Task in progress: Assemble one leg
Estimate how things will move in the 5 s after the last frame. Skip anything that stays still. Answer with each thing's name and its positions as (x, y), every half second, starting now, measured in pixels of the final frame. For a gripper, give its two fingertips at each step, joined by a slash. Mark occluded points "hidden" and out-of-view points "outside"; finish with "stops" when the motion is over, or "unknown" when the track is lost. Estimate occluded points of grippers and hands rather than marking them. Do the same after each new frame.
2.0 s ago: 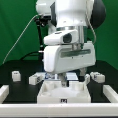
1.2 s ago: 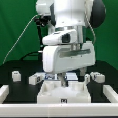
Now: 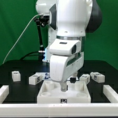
white square tabletop: (64, 93) (64, 93) (64, 93) (64, 93) (64, 93) (64, 93) (64, 93) (64, 94) (78, 95) (83, 96) (85, 96)
gripper: (65, 90)/(72, 83) (67, 84)/(69, 78) (68, 84)/(70, 78) (71, 85)/(71, 79) (68, 89)/(68, 82) (68, 87)/(68, 84) (68, 86)/(68, 85) (67, 87)/(66, 86) (77, 88)/(77, 87) (85, 89)/(85, 88) (86, 91)/(83, 86)

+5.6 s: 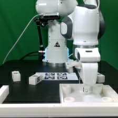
gripper: (86, 92)/(83, 85) (93, 74)/(91, 70) (91, 73)/(94, 69) (90, 72)/(102, 69) (92, 71)/(106, 69) (99, 72)/(112, 70) (97, 71)/(109, 70) (95, 75)/(107, 73) (95, 79)/(107, 78) (97, 80)/(105, 79) (98, 80)/(104, 79)

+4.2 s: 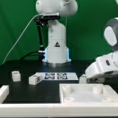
white table leg with tags: (98, 77) (98, 77) (98, 71) (99, 63) (99, 62) (98, 64) (97, 66) (100, 68) (106, 71) (106, 75) (109, 81)
gripper: (95, 80)/(107, 78) (98, 80)/(104, 79) (99, 77)/(104, 76) (99, 59)/(105, 59) (101, 62)/(107, 61) (104, 59)/(110, 58) (95, 60)/(102, 59) (98, 60)/(106, 59) (104, 65)/(112, 64) (102, 67)/(110, 66) (106, 73)/(115, 72)

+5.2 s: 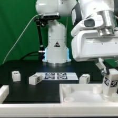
white square tabletop: (87, 96) (86, 96) (85, 95) (83, 95) stops
white table leg with tags: (110, 84) (110, 85) (108, 86) (105, 86) (106, 86) (106, 86) (106, 86) (105, 86) (105, 86) (106, 86) (107, 86)
gripper: (108, 74)/(116, 73) (108, 76)/(116, 75) (105, 78)/(113, 77) (101, 78)/(109, 78) (95, 79)/(114, 78) (96, 74)/(115, 73) (99, 73)/(117, 70) (95, 79)/(113, 75) (96, 81)/(115, 77) (97, 82)/(116, 79) (102, 81)/(111, 80)

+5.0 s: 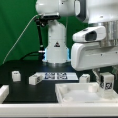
white square tabletop: (84, 95) (86, 95) (86, 96) stops
gripper: (102, 81)/(111, 80) (102, 82)/(112, 81) (101, 82)/(111, 82) (104, 81)/(112, 82) (98, 80)/(117, 82) (97, 83)/outside (99, 84)/(117, 82) (103, 84)/(114, 82) (103, 84)/(113, 83) (102, 83)/(113, 84) (103, 83)/(110, 84)

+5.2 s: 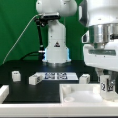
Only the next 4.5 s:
gripper: (103, 83)/(109, 84) (101, 81)/outside (99, 82)/outside (97, 83)/outside (102, 83)/(112, 82) (102, 83)/(112, 83) (104, 82)/(112, 84) (106, 82)/(111, 84) (102, 81)/(115, 85) (99, 81)/outside

